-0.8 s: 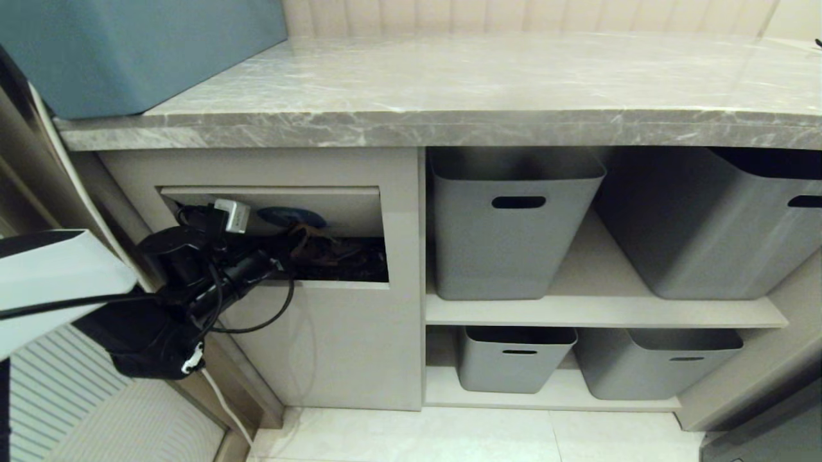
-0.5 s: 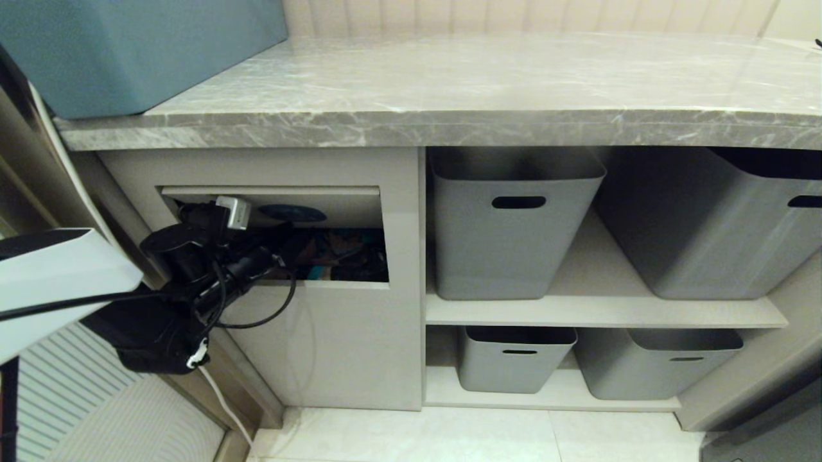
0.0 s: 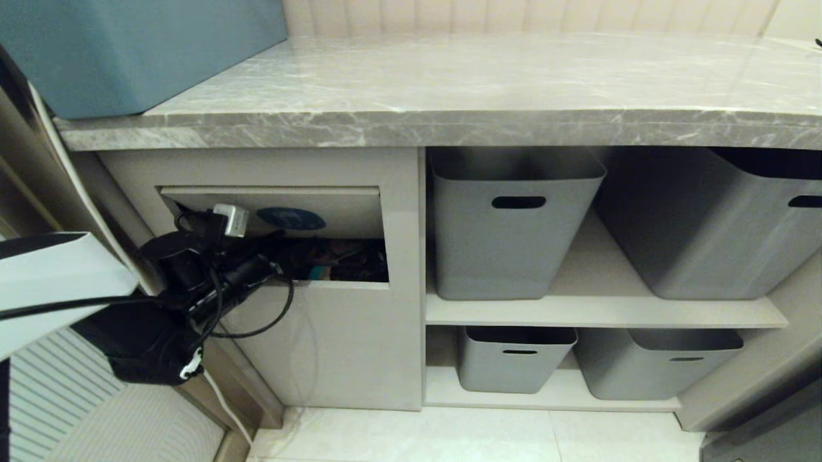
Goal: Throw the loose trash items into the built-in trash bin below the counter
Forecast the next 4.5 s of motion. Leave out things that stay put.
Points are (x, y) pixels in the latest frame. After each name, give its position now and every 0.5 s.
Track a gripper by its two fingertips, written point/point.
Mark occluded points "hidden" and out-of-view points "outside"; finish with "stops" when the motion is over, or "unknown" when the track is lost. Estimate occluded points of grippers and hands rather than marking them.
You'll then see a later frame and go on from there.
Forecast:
trash bin flap with blue sticker: (283, 214) (282, 225) (282, 232) stops
robot's left gripper: (283, 230)/(318, 237) (267, 252)/(306, 260) (211, 268)/(214, 268) (34, 337)/(37, 336) outside outside outside outside stops

